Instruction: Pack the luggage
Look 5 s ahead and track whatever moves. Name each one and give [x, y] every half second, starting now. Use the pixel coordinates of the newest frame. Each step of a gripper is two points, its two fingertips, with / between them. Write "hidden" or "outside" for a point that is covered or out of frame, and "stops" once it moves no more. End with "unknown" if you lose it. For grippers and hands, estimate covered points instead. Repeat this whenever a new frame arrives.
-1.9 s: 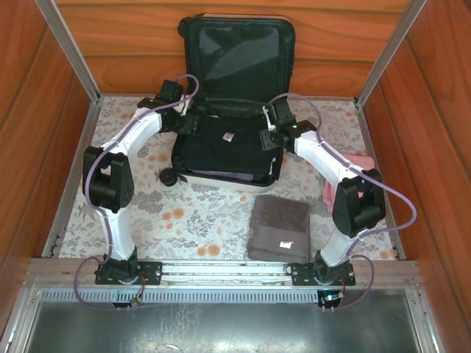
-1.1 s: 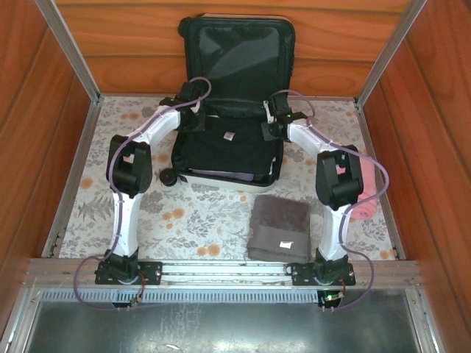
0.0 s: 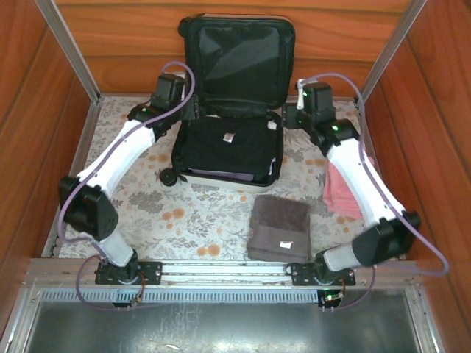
robot's left gripper: [178, 103]/[198, 103] [216, 182]/[234, 187] [234, 203]/[255, 203] [255, 207]/[274, 204] [264, 208]/[280, 205] [242, 220]/[262, 216] [243, 223]/[263, 218] [246, 217]/[267, 214] [250, 215]/[269, 210] [255, 214]/[268, 209] [261, 213]/[264, 211]
robot's right gripper: [284, 109]/[306, 108] [290, 173]/[311, 178] [291, 202]/[307, 210] [291, 210]/[297, 214] [291, 210]/[293, 212] [290, 207]/[298, 211] [296, 209]/[312, 218] [291, 208]/[303, 215] [289, 208]/[299, 213] stops

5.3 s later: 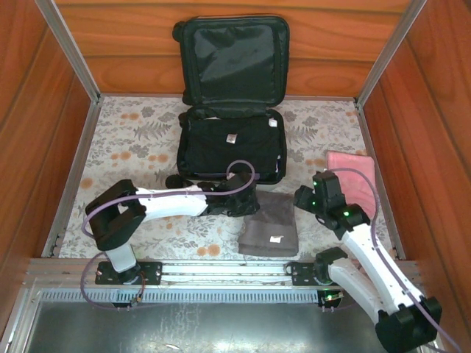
folded gray towel: [269, 224] [250, 193] [240, 159] [229, 143] [220, 142] [215, 144] stops
robot's left gripper: [255, 208]/[259, 207] [246, 176]/[250, 177] [224, 133]/[228, 134] [224, 120]/[228, 120] [206, 126]/[210, 126] [190, 122]/[213, 122] [188, 97]/[196, 98] [205, 121]/[205, 121] [195, 118]/[209, 119] [196, 129]/[211, 131] [205, 144]/[222, 148]
robot's right gripper: [296, 193]/[310, 199] [304, 183]/[321, 189] [302, 178]/[319, 183] [303, 177]/[320, 182] [301, 176]/[318, 180] [298, 171]/[317, 175] [293, 164]/[311, 167] [293, 162]/[311, 165] [319, 157]/[342, 165] [325, 165]/[346, 168] [345, 168]/[346, 168]

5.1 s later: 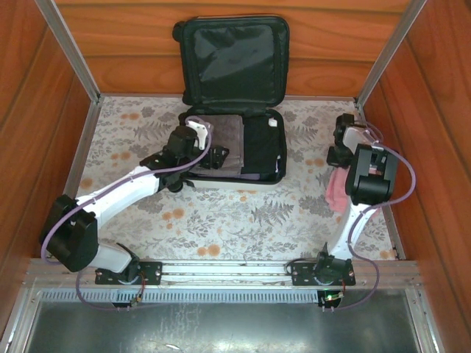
folded pink towel: [352, 185] [321, 171] [300, 152] [291, 146] [282, 140] [276, 142] [263, 141] [257, 137] stops
robot's left gripper: [209, 146]/[228, 151] [240, 154]/[260, 165] [243, 143]/[264, 154] [204, 137]/[228, 145] [186, 140]/[211, 146] [181, 139]/[205, 144] [179, 138]/[203, 143] [179, 138]/[203, 143] [184, 125]/[205, 128] [233, 108]/[249, 110] [248, 124]/[252, 123]
robot's right gripper: [340, 167]/[341, 167] [321, 145]/[322, 146] [303, 131]/[304, 131] [273, 110]/[274, 110] [266, 117]/[267, 117] [276, 120]/[277, 120] [256, 115]/[257, 115] [237, 113]/[251, 116] [242, 102]/[259, 103] [260, 108]/[270, 109] [258, 118]/[267, 120]

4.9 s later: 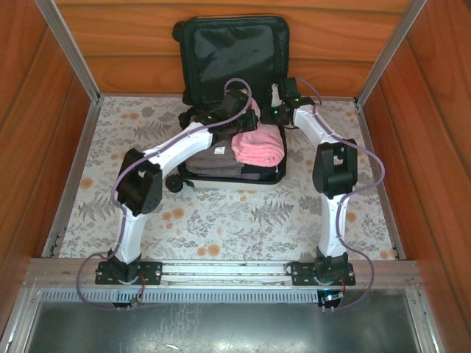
folded black garment: [233, 146] [233, 146] [233, 146] [233, 146] [233, 146] [233, 146] [233, 146] [233, 145] [236, 140] [238, 136] [238, 134]
folded gray towel: [214, 146] [214, 146] [214, 146] [213, 146] [213, 146] [213, 146] [213, 146] [214, 145] [217, 140] [219, 136] [220, 134]
folded pink towel: [258, 136] [256, 137] [253, 138] [251, 138] [252, 139] [252, 137] [252, 137] [253, 136] [256, 130] [258, 127] [258, 126]
robot's left gripper: [251, 119]/[257, 118] [237, 130]/[238, 129] [234, 128]/[235, 128] [233, 129]/[234, 129] [232, 128]/[237, 127] [195, 103]/[223, 100] [185, 195]/[204, 194] [195, 196]/[212, 190] [206, 192]/[217, 184] [212, 186]/[221, 178] [218, 181]/[226, 172]
robot's right gripper: [258, 118]/[267, 120] [253, 117]/[264, 120] [256, 121]/[270, 122] [256, 151]/[261, 151] [256, 140]/[270, 139] [287, 59]/[306, 56] [278, 70]/[291, 67] [279, 49]/[292, 45] [277, 44]/[285, 41] [285, 46]/[286, 46] [288, 86]/[299, 83]

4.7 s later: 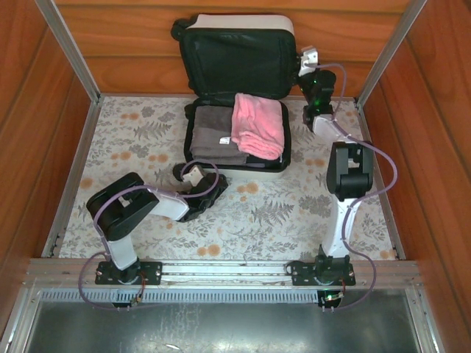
white hard-shell suitcase: [236, 94] [232, 121] [234, 125] [234, 125] [235, 126] [238, 135] [249, 146] [289, 127] [294, 126] [293, 125] [289, 123]
robot's left gripper: [215, 185]/[224, 176] [213, 180]/[223, 172] [196, 164]/[214, 163] [134, 121]/[151, 115] [171, 129]/[178, 127] [186, 148]/[191, 146] [202, 174]/[209, 172] [251, 154]/[267, 148] [177, 105]/[197, 103] [209, 96]/[219, 94] [233, 110]/[241, 110]
robot's right gripper: [290, 54]/[291, 54] [286, 129]/[299, 128] [297, 155]/[304, 157] [292, 158]/[301, 162] [301, 160]/[305, 163] [292, 144]/[296, 147] [308, 120]/[319, 127] [320, 128]/[334, 135] [350, 139]/[363, 150] [354, 130]/[365, 140] [340, 120]/[349, 128]

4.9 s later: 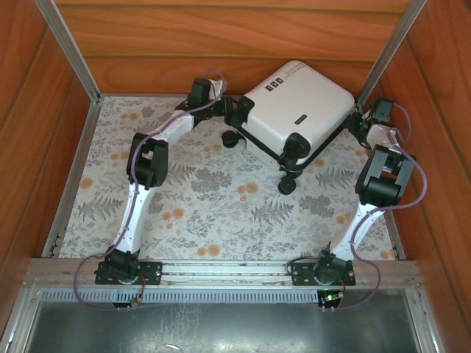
white hard-shell suitcase: [292, 122] [277, 125] [264, 129] [255, 133] [252, 134] [252, 134] [253, 132] [254, 128] [255, 126] stops
robot's left gripper: [232, 105]/[241, 105] [225, 134]/[233, 134] [209, 162]/[220, 164] [169, 158]/[190, 161] [177, 177]/[195, 179] [182, 172]/[199, 174] [182, 172]/[199, 174] [195, 174]/[207, 183] [209, 166]/[215, 175] [213, 153]/[219, 162] [219, 150]/[224, 158]
robot's right gripper: [344, 121]/[353, 129] [321, 121]/[327, 128] [296, 121]/[304, 126] [296, 119]/[309, 123] [243, 165]/[262, 163] [221, 173]/[242, 169] [223, 170]/[234, 167] [228, 166]/[238, 162] [231, 161]/[241, 157] stops

